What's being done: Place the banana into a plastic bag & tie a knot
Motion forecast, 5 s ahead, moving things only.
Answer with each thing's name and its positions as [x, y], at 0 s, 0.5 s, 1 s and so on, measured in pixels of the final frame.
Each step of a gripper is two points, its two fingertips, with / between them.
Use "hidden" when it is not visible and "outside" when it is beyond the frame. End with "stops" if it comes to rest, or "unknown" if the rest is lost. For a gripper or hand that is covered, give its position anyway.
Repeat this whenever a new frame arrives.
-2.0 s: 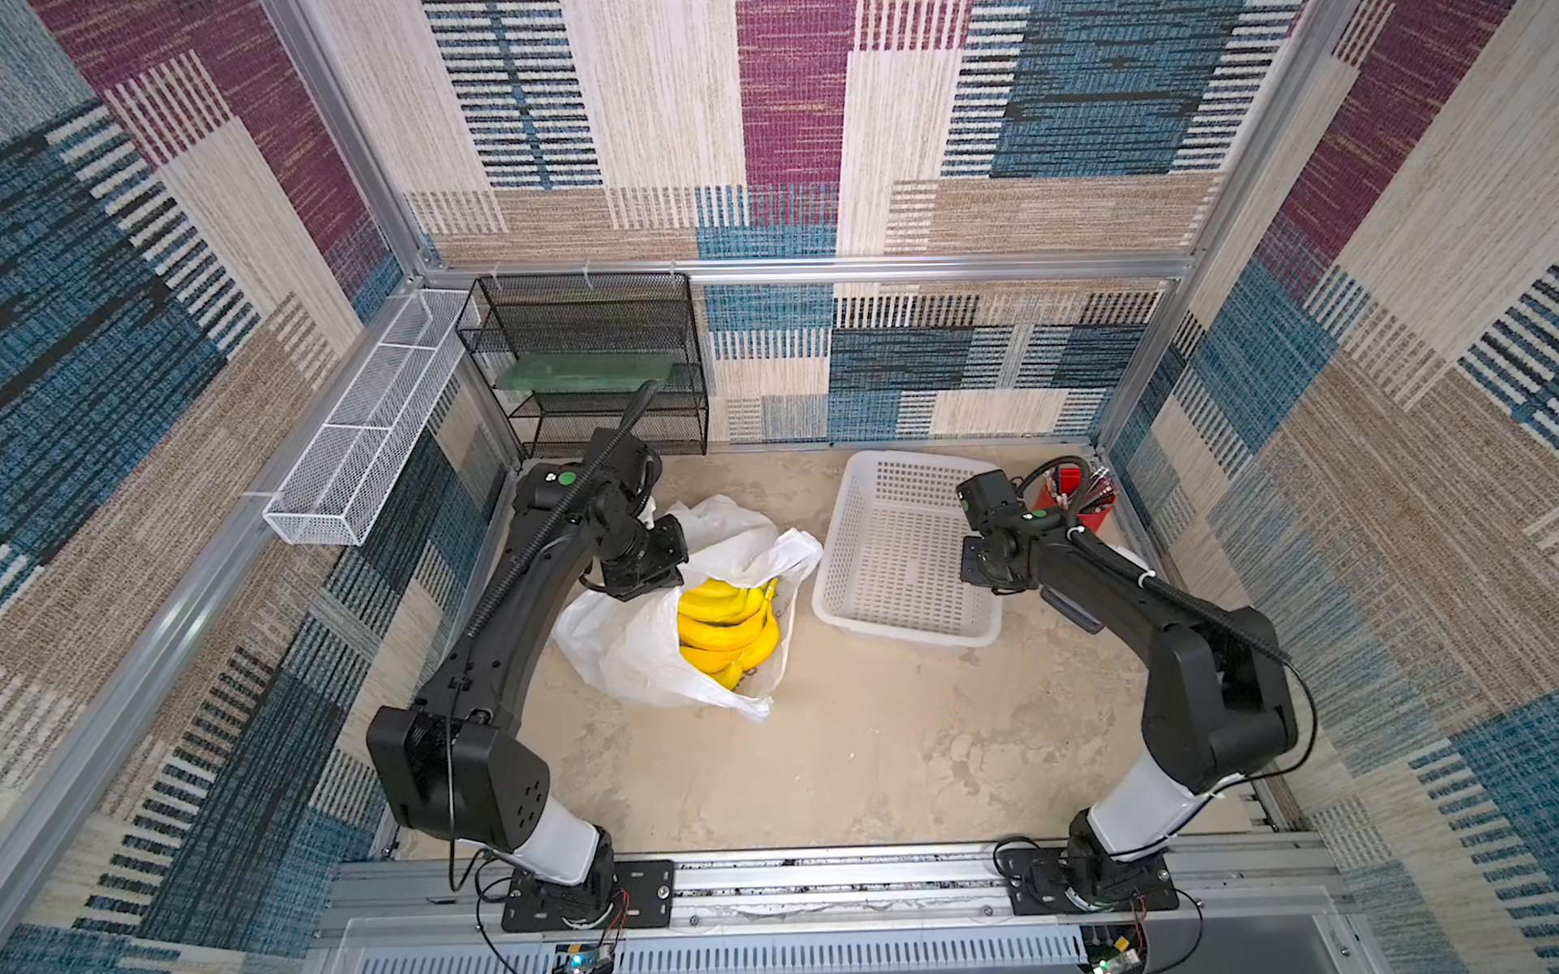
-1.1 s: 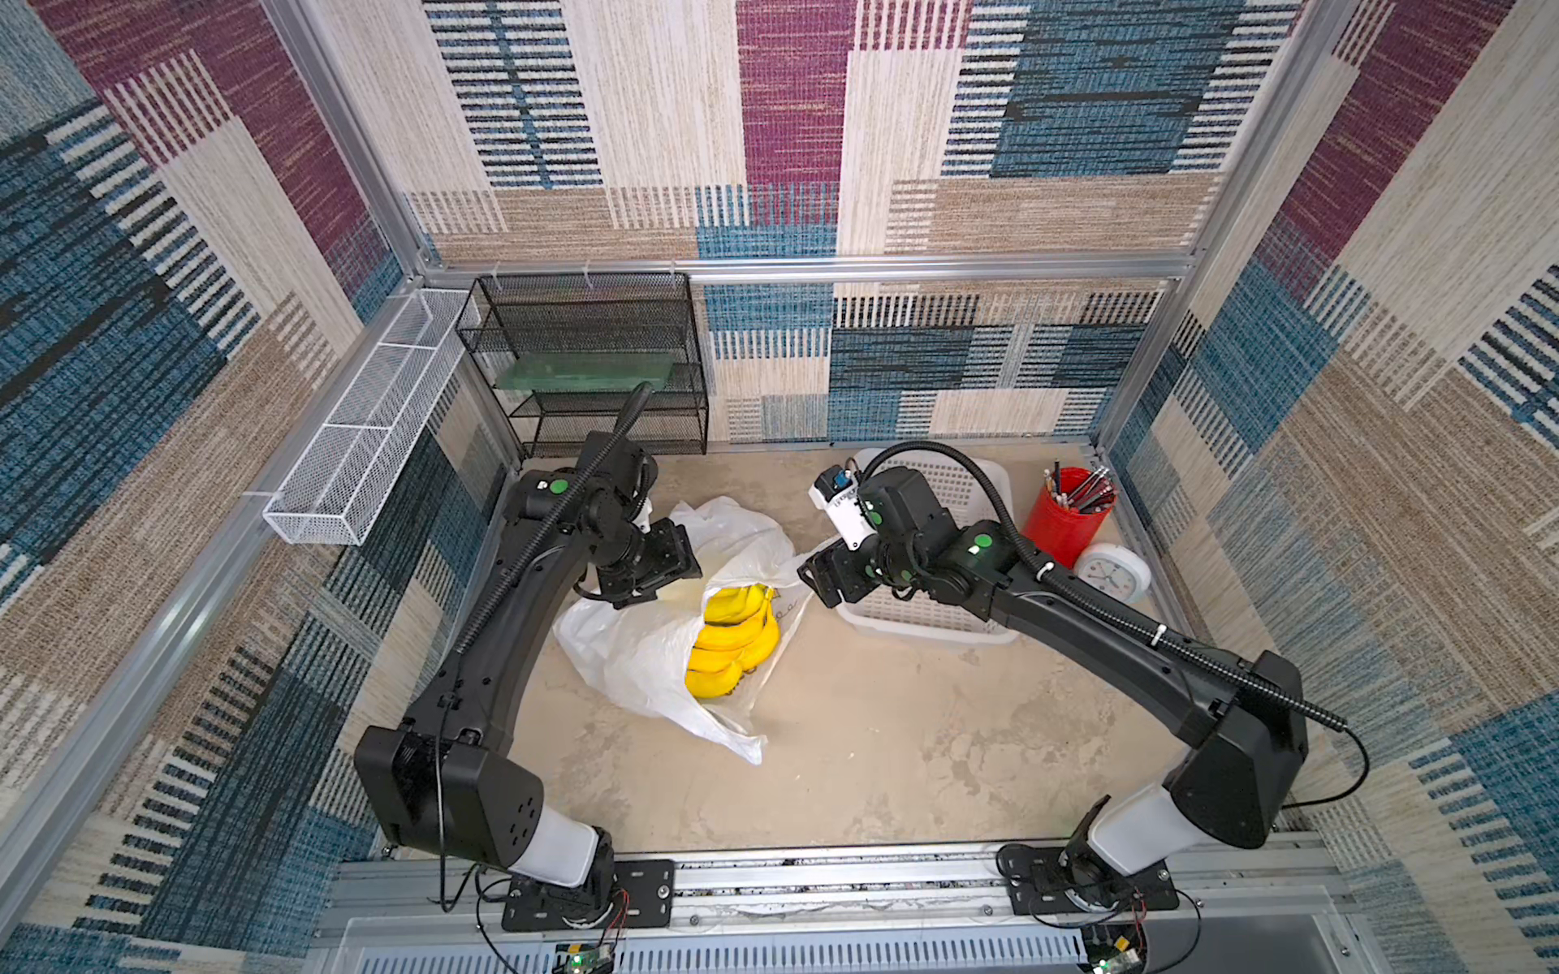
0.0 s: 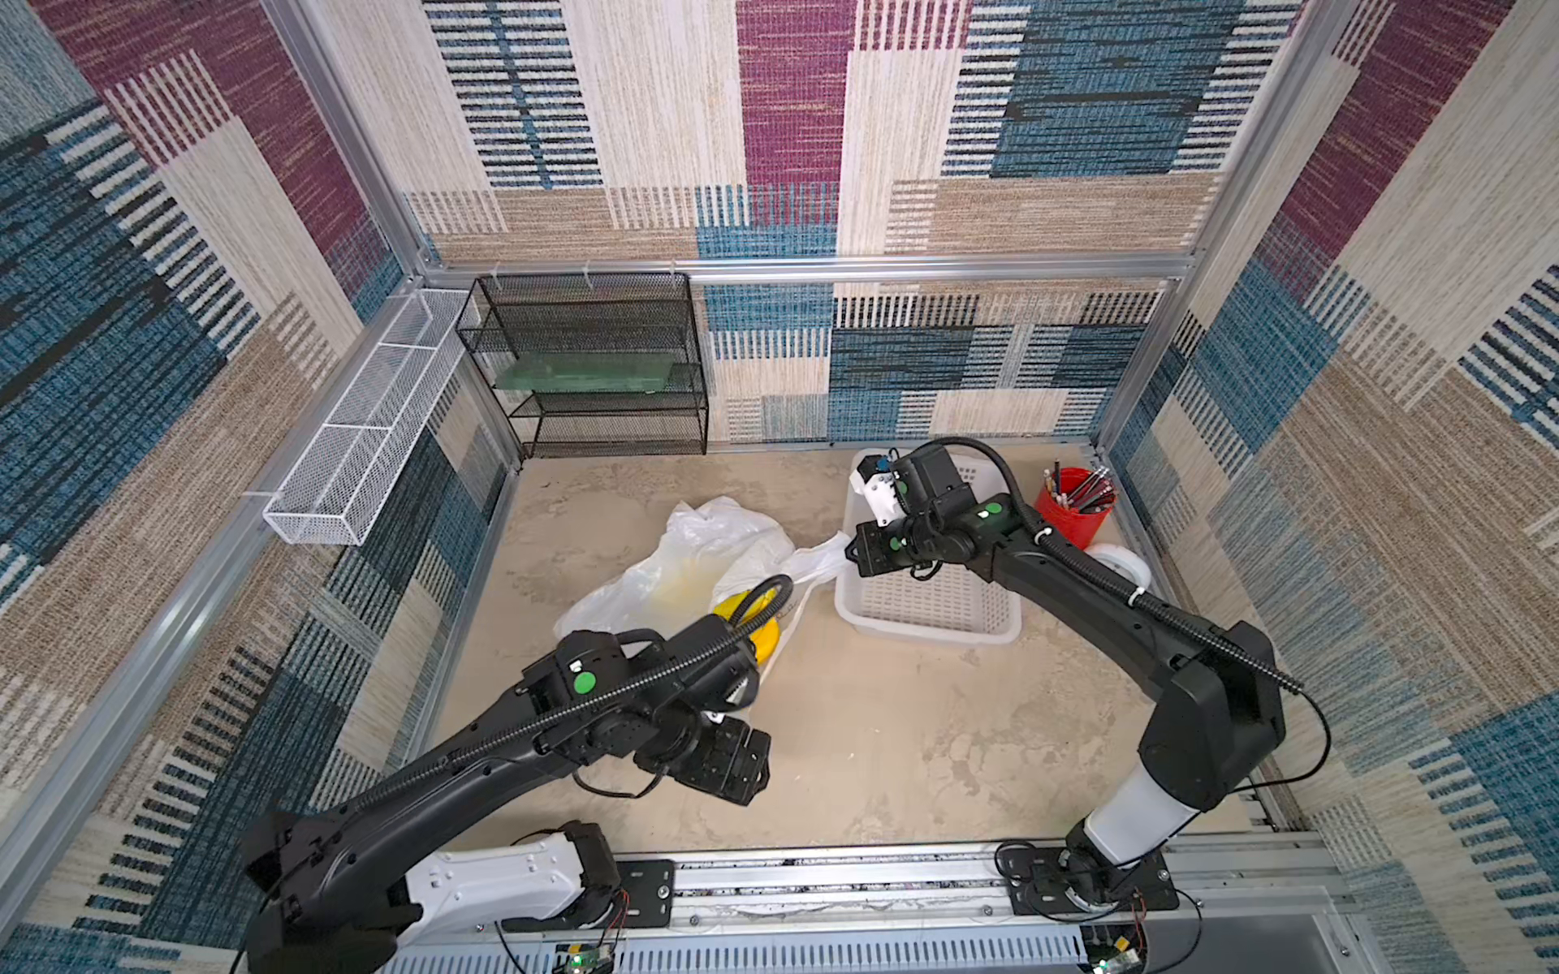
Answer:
white plastic bag: [687, 616] [687, 616] [687, 618] [701, 590] [730, 598] [760, 641] [849, 610] [843, 629] [836, 647] [820, 658] [814, 679]
bunch of yellow bananas: [726, 638] [726, 638] [726, 638] [732, 617] [728, 599] hidden hidden hidden hidden hidden [814, 687]
robot's left gripper: [702, 760]/[766, 782] [726, 732]/[778, 779] [738, 767]/[750, 778] [662, 659]/[663, 659] [595, 555]/[596, 555] [612, 525]/[613, 525] [717, 524]/[718, 524] [737, 523]/[738, 523] [736, 527]/[737, 527] [725, 535]/[726, 535] [695, 542]/[696, 541]
robot's right gripper: [846, 553]/[848, 553] [852, 553]/[854, 553] [851, 553]/[852, 553] [862, 531]/[864, 531] [900, 531]/[901, 531] [933, 559]/[935, 559] [999, 496]/[1001, 496] [934, 513]/[994, 489] [735, 586]/[798, 529] [699, 553]/[725, 532] [681, 620]/[692, 605]

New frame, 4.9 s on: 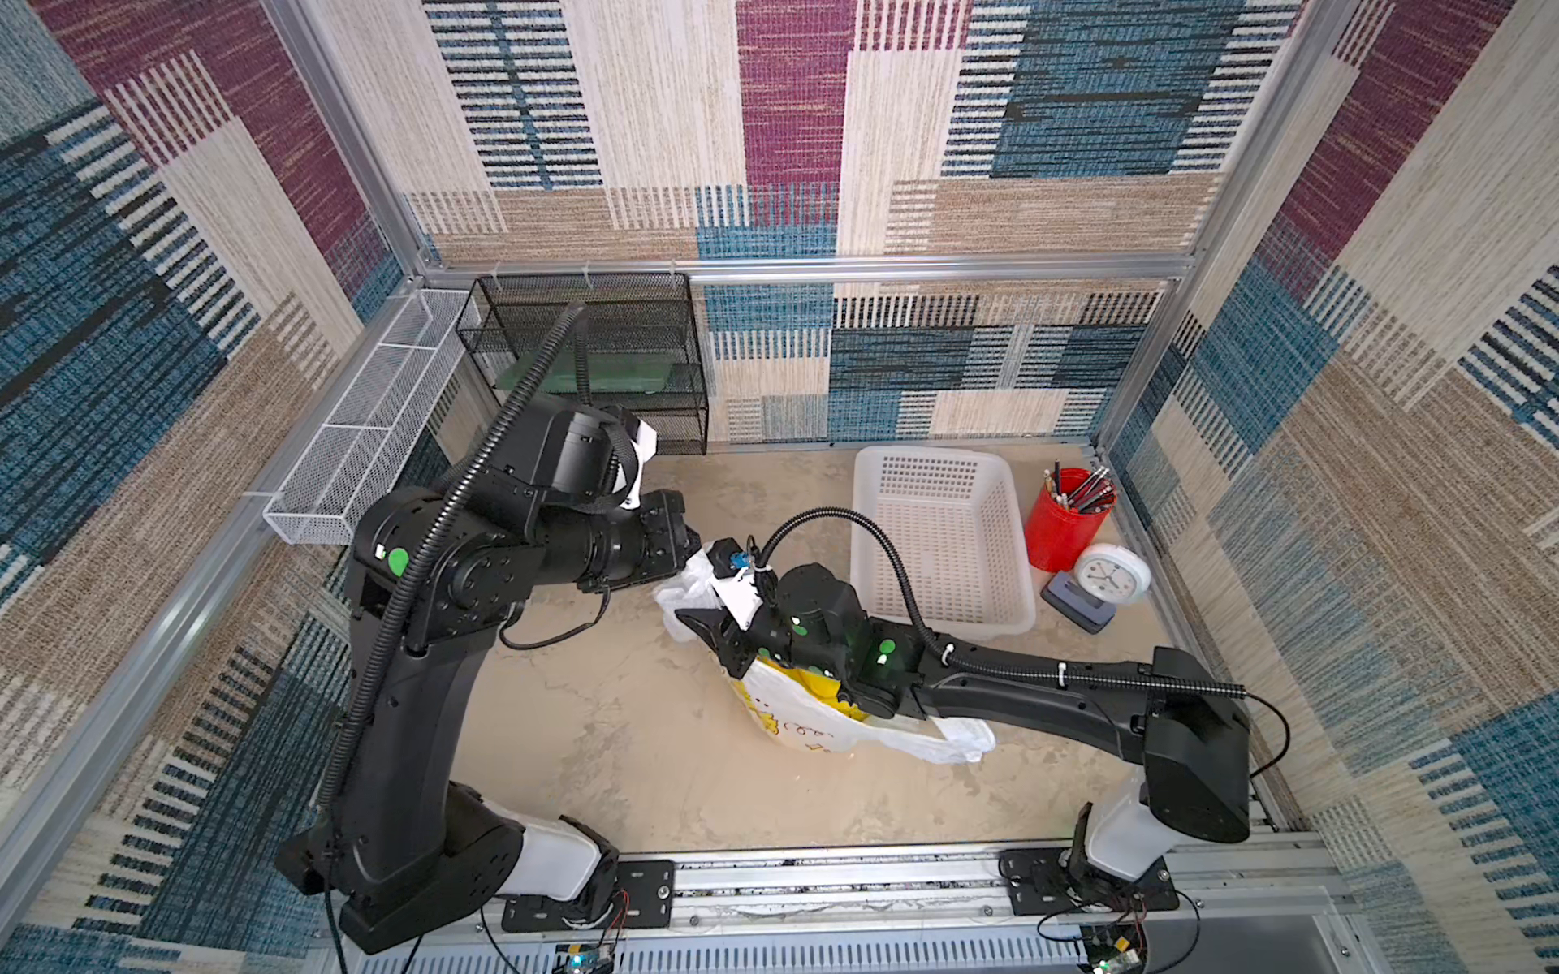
white plastic bag: [816, 679] [800, 675] [782, 677] [778, 677] [770, 674] [756, 669] [751, 671] [743, 656] [733, 646] stops
bunch of yellow bananas: [816, 687] [803, 689] [784, 687] [779, 682] [771, 681] [753, 681] [746, 681] [737, 669] [729, 665] stops
robot's left gripper: [699, 542]/[700, 542] [678, 539]/[678, 539] [663, 547]/[664, 546] [657, 546]/[659, 546] [648, 541]/[649, 541] [640, 517]/[641, 516] [645, 512]/[646, 512] [644, 487]/[645, 487] [609, 477]/[670, 436] [567, 515]/[636, 473] [575, 541]/[629, 509]
robot's right gripper: [678, 612]/[690, 597] [680, 630]/[684, 624] [730, 619]/[769, 559] [906, 773]/[920, 696] [888, 799]/[893, 723] [858, 816]/[859, 742] [803, 697]/[827, 629] [734, 571]/[774, 525] [740, 729]/[755, 648] [694, 811]/[679, 726] [668, 789]/[665, 760]

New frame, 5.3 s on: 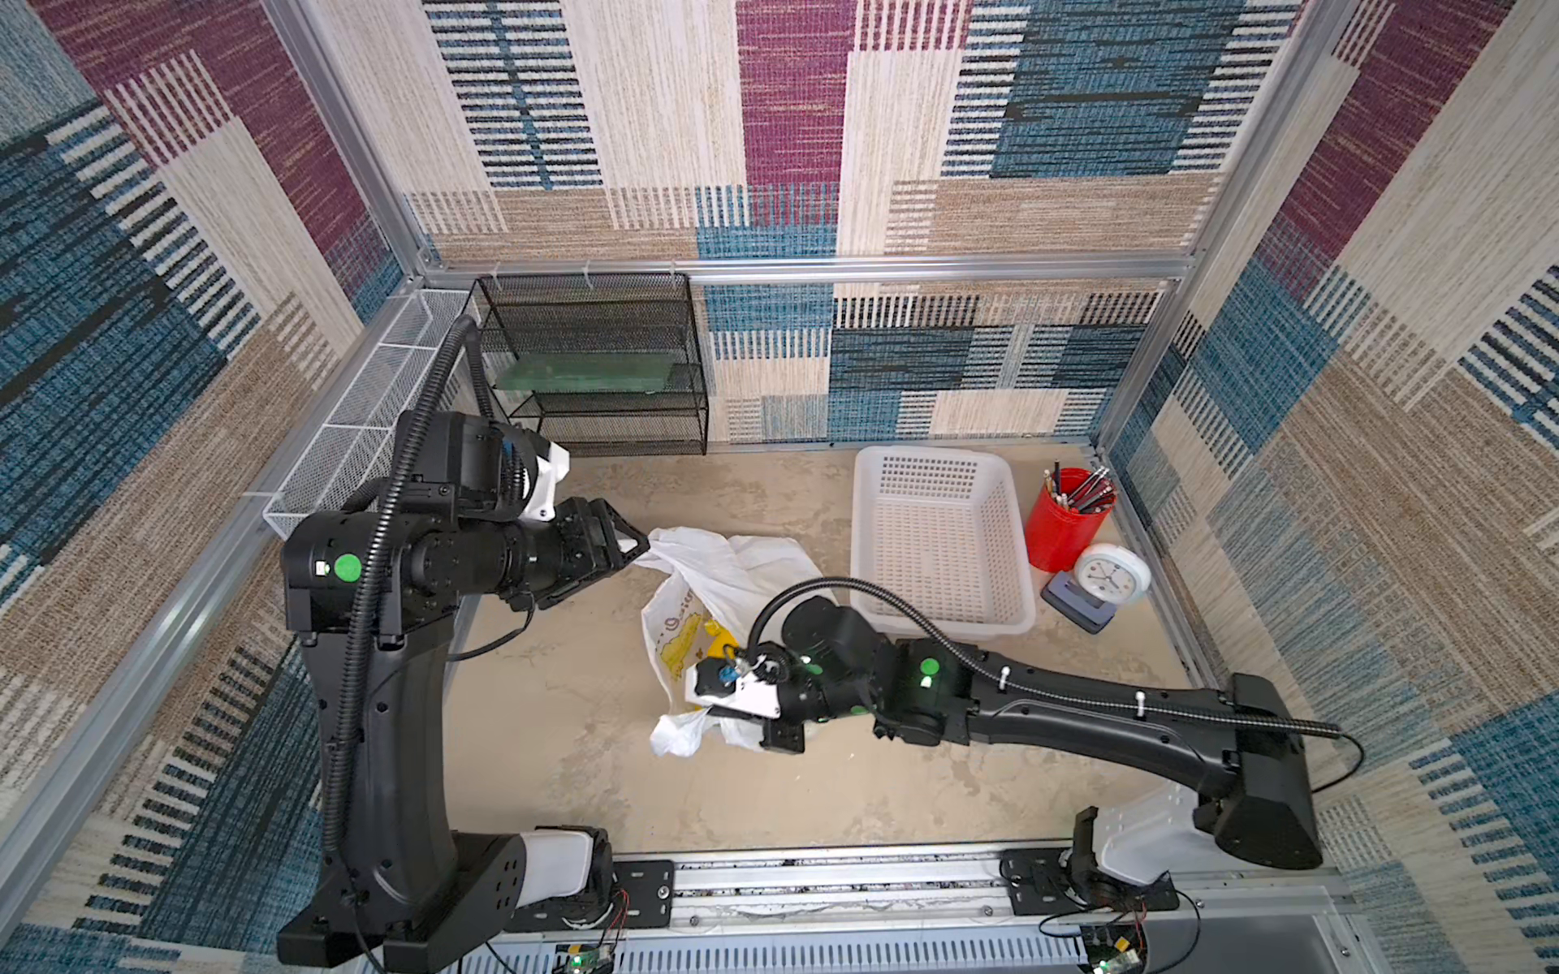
white plastic bag: [738, 631] [736, 631] [737, 632] [739, 633] [750, 635] [782, 645] [796, 625] [794, 608] [790, 584] [774, 551] [765, 576]
robot's left gripper: [608, 565]/[649, 543] [681, 710]/[729, 683] [689, 694]/[731, 674] [686, 710]/[721, 695] [716, 700]/[718, 699] [794, 586]/[795, 586] [817, 522]/[818, 522] [813, 495]/[814, 494] [813, 484]/[814, 483] [748, 468]/[749, 468] [725, 454]/[725, 453]
robot's right gripper: [707, 714]/[707, 711] [733, 686]/[733, 684] [730, 691]/[731, 689] [730, 690]/[730, 688] [734, 692]/[736, 676] [784, 680]/[826, 605] [799, 567]/[873, 543] [826, 545]/[900, 526] [782, 515]/[853, 500] [740, 459]/[765, 448] [698, 490]/[698, 489]

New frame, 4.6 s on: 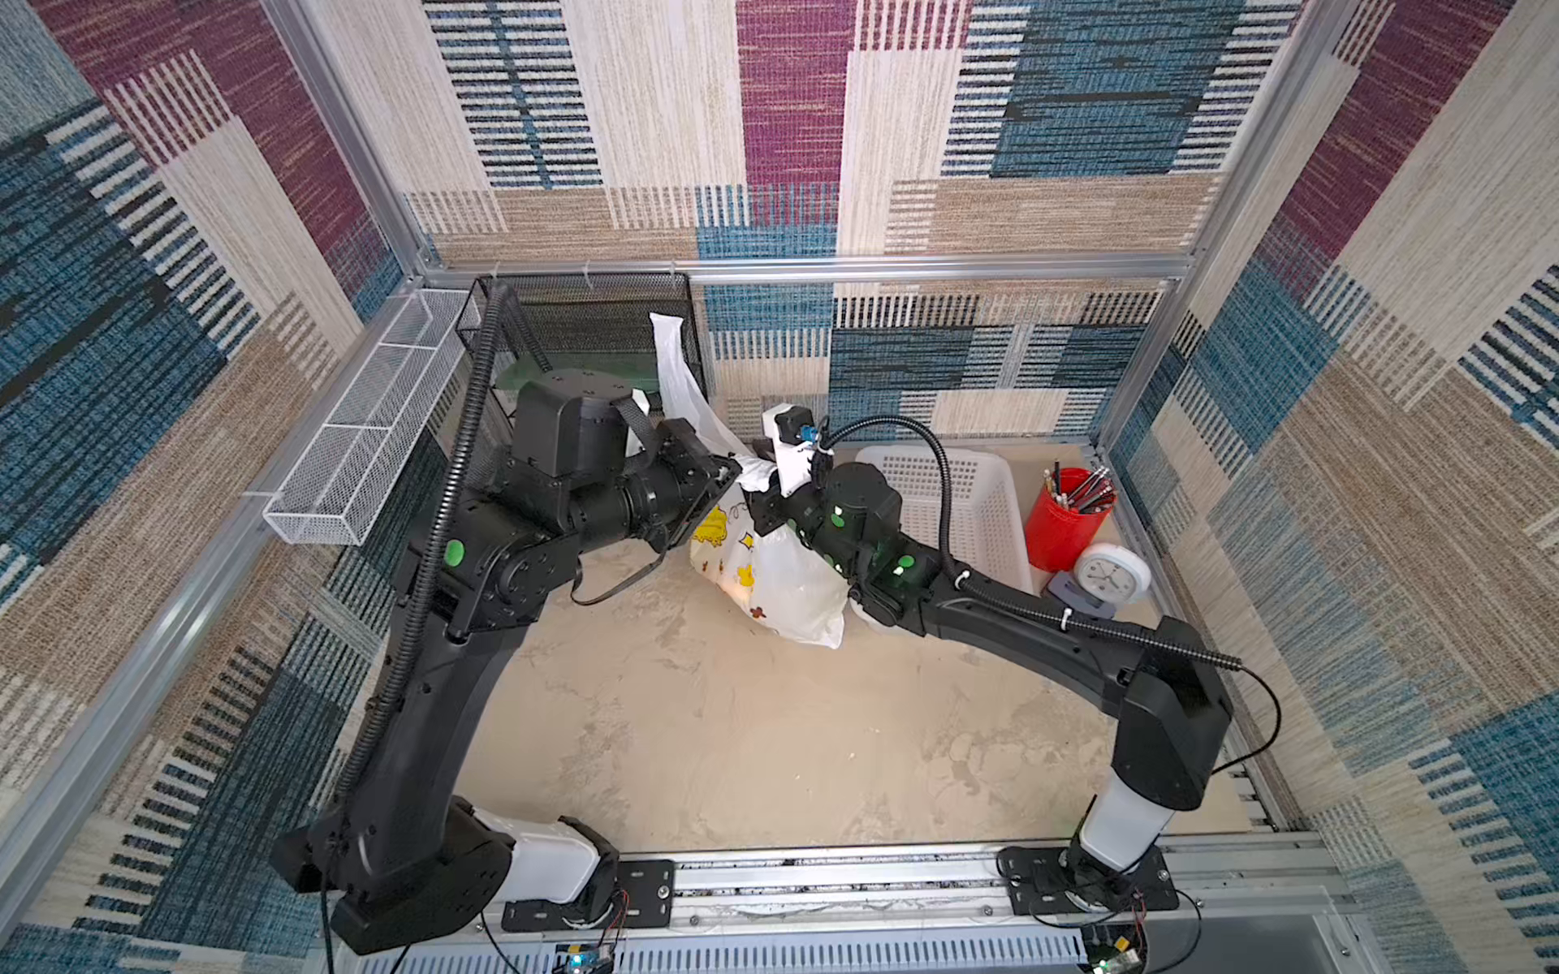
white plastic bag: [770, 545] [764, 581] [758, 616] [758, 626] [759, 635] [765, 649] [763, 650] [763, 647] [761, 645] [755, 646] [748, 647]
bunch of yellow bananas: hidden hidden [748, 621] [745, 629] [745, 643] [750, 666] [750, 667] [752, 667] [755, 667] hidden hidden
robot's left gripper: [740, 467]/[741, 467] [727, 456]/[728, 455] [728, 514]/[728, 513] [727, 527]/[727, 527] [754, 588]/[754, 588] [731, 654]/[732, 653] [700, 673]/[700, 673] [703, 664]/[703, 664] [706, 645]/[707, 644] [716, 625]/[717, 624] [707, 651]/[707, 651]
robot's right gripper: [732, 455]/[754, 443] [700, 503]/[701, 501] [752, 587]/[755, 566] [774, 582]/[792, 536] [788, 509]/[813, 464] [706, 583]/[716, 524] [681, 625]/[684, 579] [685, 599]/[685, 595] [767, 613]/[767, 612] [764, 670]/[765, 668] [765, 679]/[766, 677]

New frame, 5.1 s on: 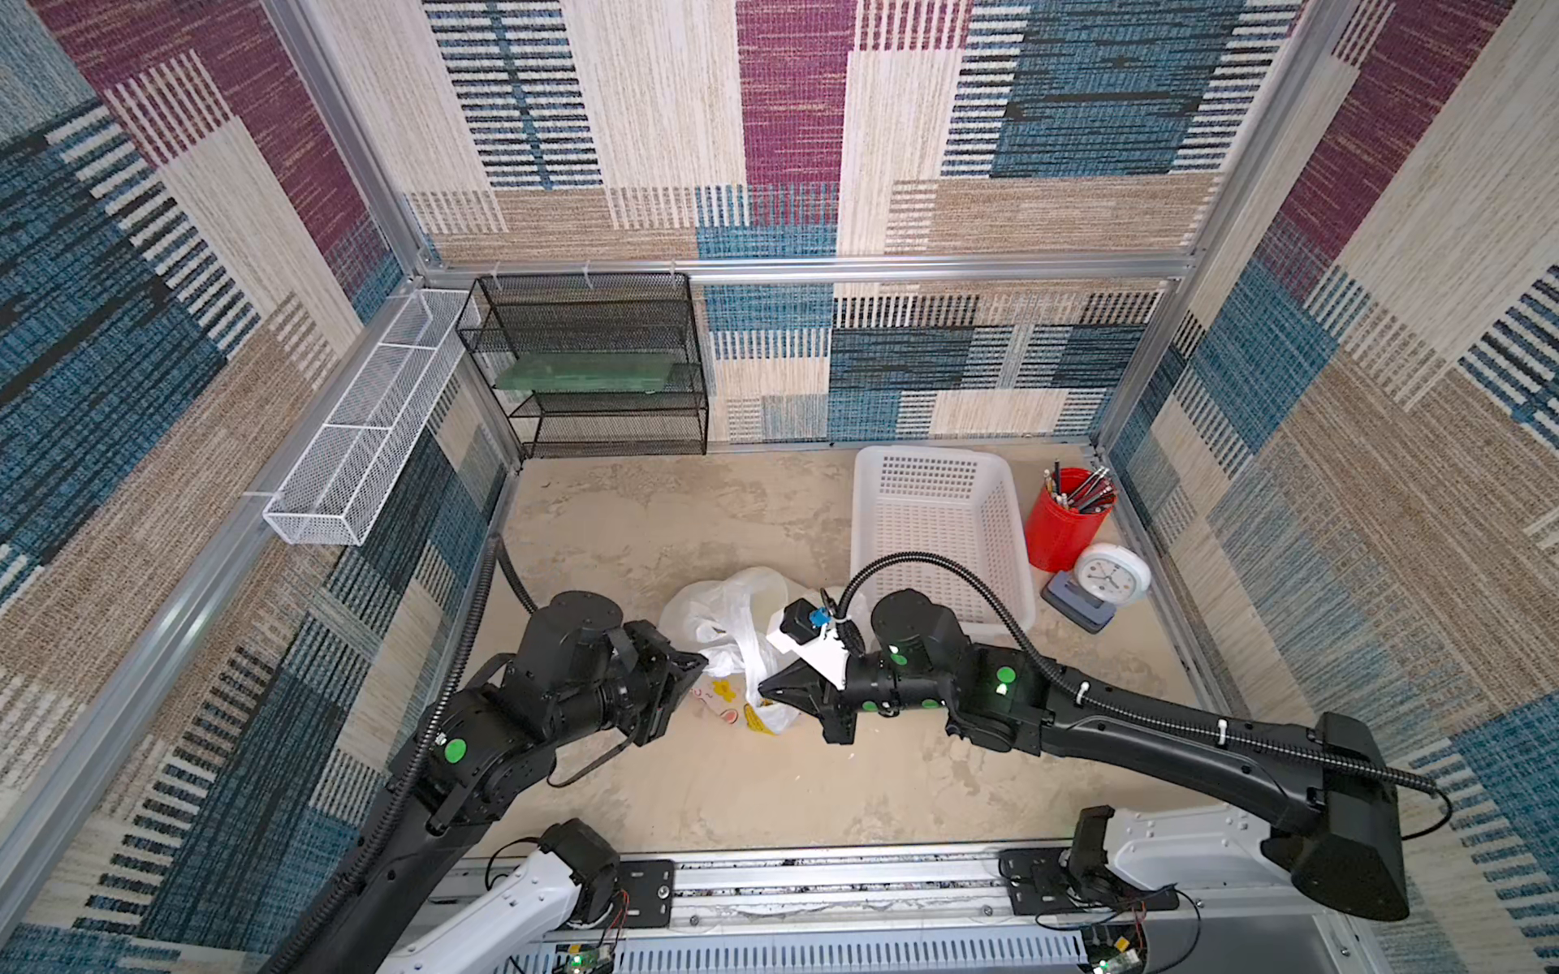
robot's left gripper: [706, 660]/[707, 659] [710, 683]/[725, 630] [693, 736]/[726, 654] [720, 735]/[760, 660] [742, 693]/[785, 635] [762, 650]/[786, 626] [760, 656]/[808, 616] [741, 706]/[796, 652] [769, 654]/[802, 623] [800, 639]/[801, 638] [805, 634]/[806, 633]
robot's right gripper: [760, 691]/[761, 690] [755, 693]/[755, 692] [762, 692]/[762, 690] [768, 689]/[768, 687] [772, 688]/[773, 686] [778, 695]/[779, 693] [800, 673]/[800, 671] stops

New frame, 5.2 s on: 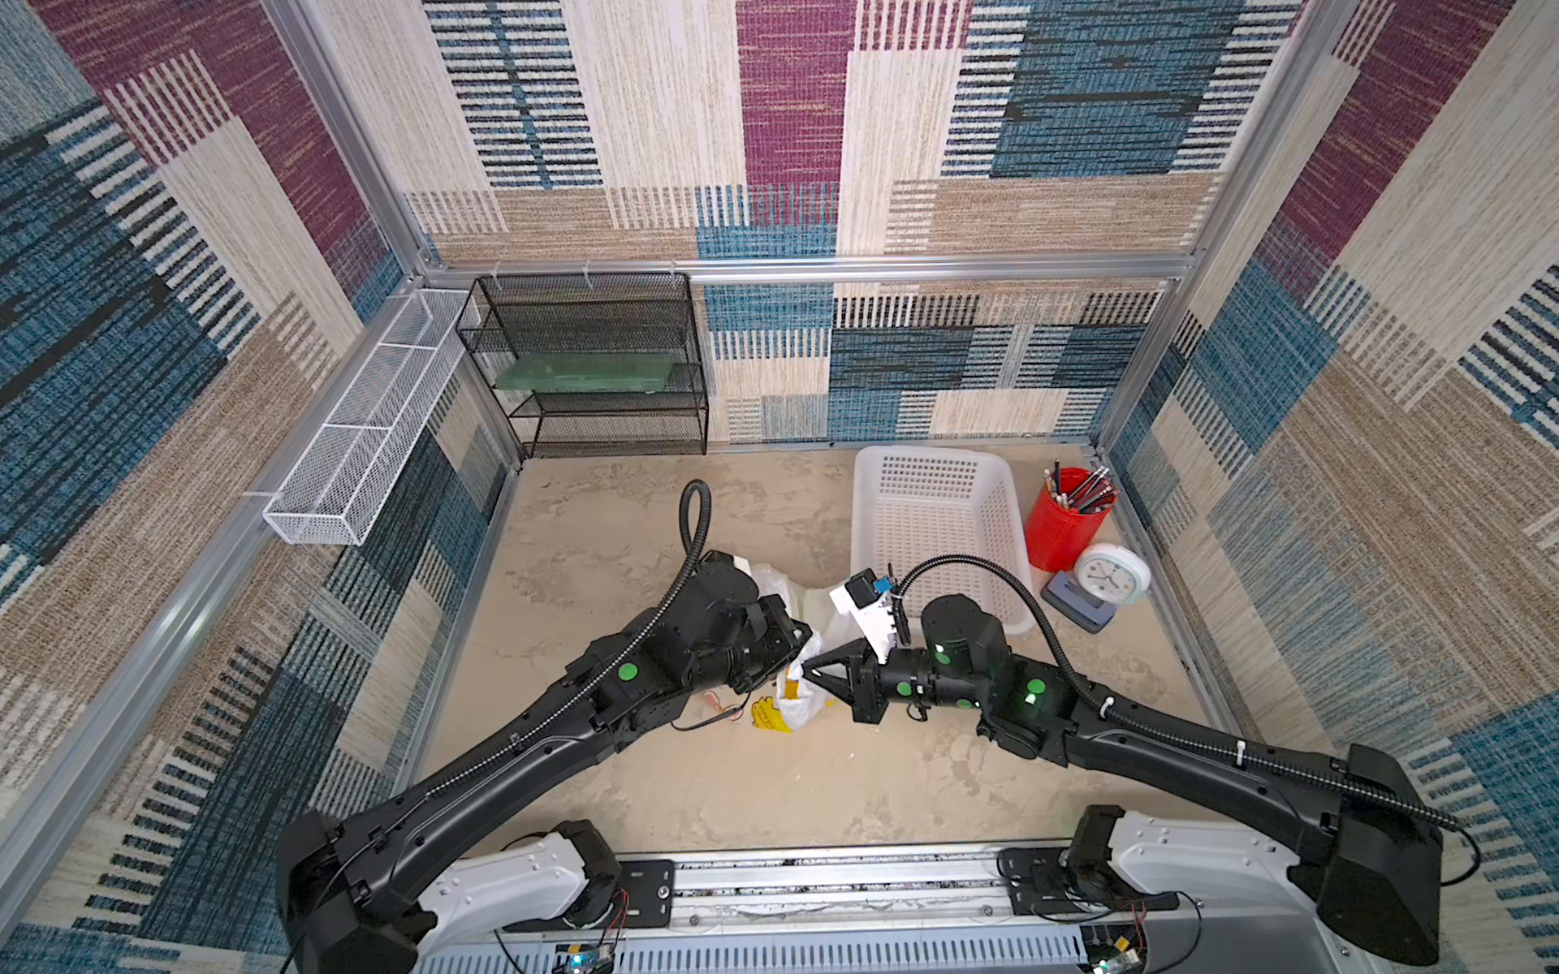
robot's left gripper: [809, 630]/[810, 629] [799, 622]/[799, 622] [792, 630]/[792, 630] [795, 644]/[796, 644] [809, 649]/[810, 649] [822, 651]/[822, 651] [820, 654]/[826, 657] [770, 651]/[831, 673] [732, 628]/[785, 594] [757, 654]/[774, 572] [792, 674]/[807, 595]
robot's right gripper: [801, 670]/[802, 670] [792, 648]/[813, 650] [830, 633]/[835, 678] [789, 632]/[787, 682] [791, 622]/[790, 670] [801, 623]/[799, 654] [808, 639]/[808, 642] [809, 633]/[809, 635] [836, 593]/[836, 595] stops

